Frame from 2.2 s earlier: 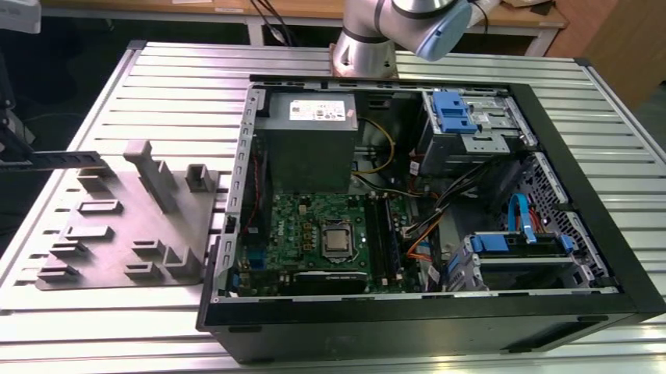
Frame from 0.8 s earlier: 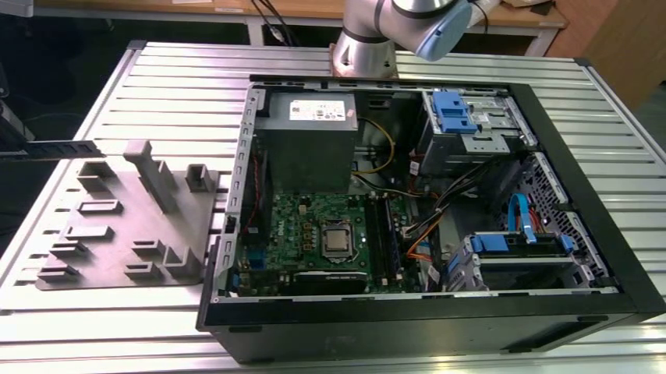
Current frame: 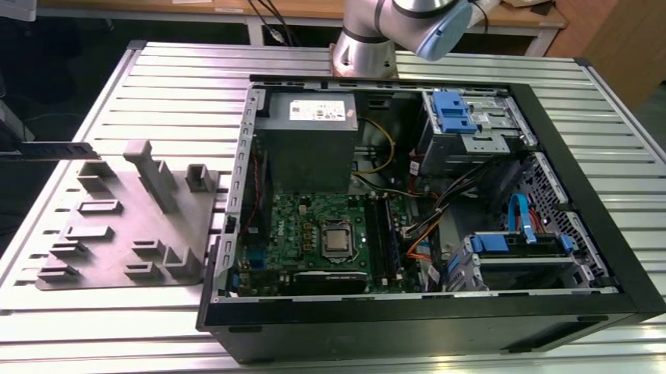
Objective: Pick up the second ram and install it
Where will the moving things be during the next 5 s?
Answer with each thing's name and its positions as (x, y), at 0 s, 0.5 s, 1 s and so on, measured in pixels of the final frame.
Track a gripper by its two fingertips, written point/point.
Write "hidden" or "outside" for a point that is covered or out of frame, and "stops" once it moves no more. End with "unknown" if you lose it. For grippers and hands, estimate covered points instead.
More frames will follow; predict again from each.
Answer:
dark blue RAM stick: (30, 152) (41, 152) (54, 152) (74, 152) (91, 152) (108, 152) (121, 152) (135, 152) (151, 152) (167, 152) (182, 153)
gripper: (12, 161)/(12, 161) (22, 161)/(22, 161) (41, 161)/(41, 161) (61, 160)/(61, 160) (80, 160)/(80, 160) (95, 160)/(95, 160) (108, 160)/(108, 160) (122, 160)/(122, 160) (138, 160)/(138, 160) (156, 159)/(156, 159) (174, 159)/(174, 159)

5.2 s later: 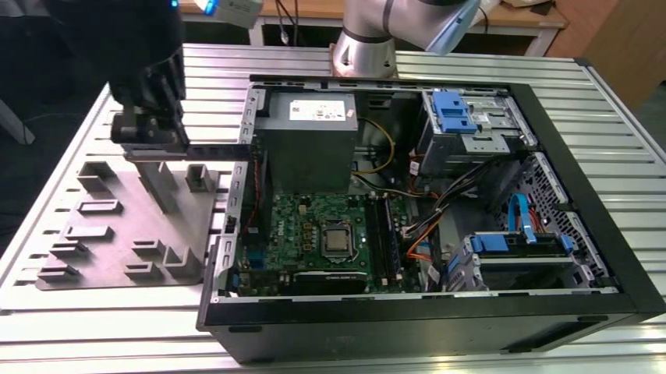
dark blue RAM stick: (188, 153) (208, 153) (228, 153) (249, 153) (269, 154) (289, 154) (308, 154) (321, 155) (335, 156) (349, 157) (354, 159)
gripper: (182, 159)/(182, 159) (202, 159)/(202, 159) (221, 159)/(221, 159) (240, 159)/(240, 159) (261, 159)/(261, 159) (282, 159)/(282, 159) (303, 159)/(303, 159) (320, 158)/(320, 158) (332, 159)/(332, 159) (340, 161)/(340, 161) (345, 163)/(345, 163)

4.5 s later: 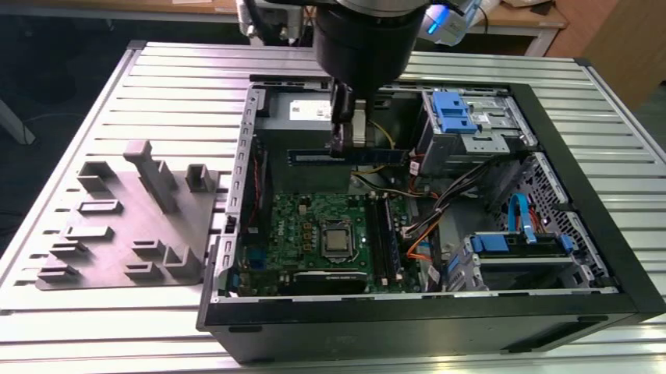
dark blue RAM stick: (349, 157) (354, 159) (357, 161) (358, 162) (358, 163) (357, 165) (357, 168) (356, 171) (356, 174) stops
gripper: (340, 161)/(340, 161) (345, 163)/(345, 163) (349, 165)/(349, 165) (349, 165)/(349, 165) (349, 165)/(349, 165) (349, 168)/(349, 168) (348, 172)/(348, 172) (348, 175)/(348, 175) (348, 177)/(348, 177) stops

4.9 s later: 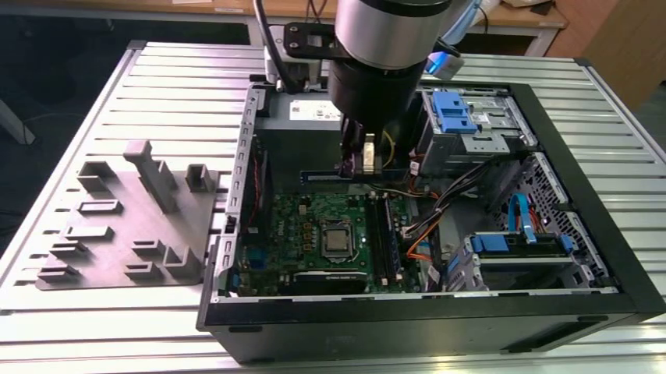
dark blue RAM stick: (355, 177) (354, 179) (354, 182) (353, 185) (352, 187) stops
gripper: (347, 180)/(347, 180) (347, 181)/(347, 181) (347, 185)/(347, 185) (347, 188)/(347, 188) (346, 190)/(346, 190) stops

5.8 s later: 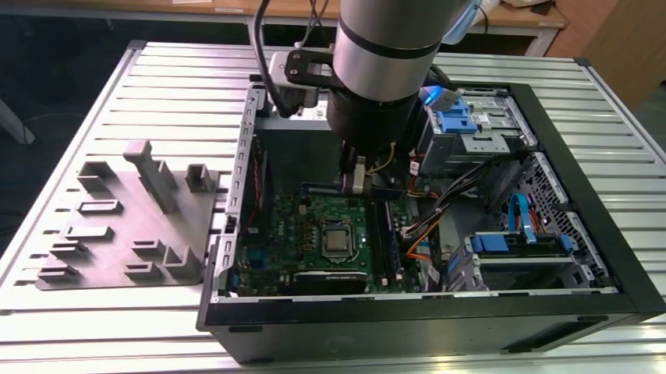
dark blue RAM stick: (352, 192) (352, 192) (354, 192) (355, 192) (356, 192) (357, 193) (358, 194) (360, 195) stops

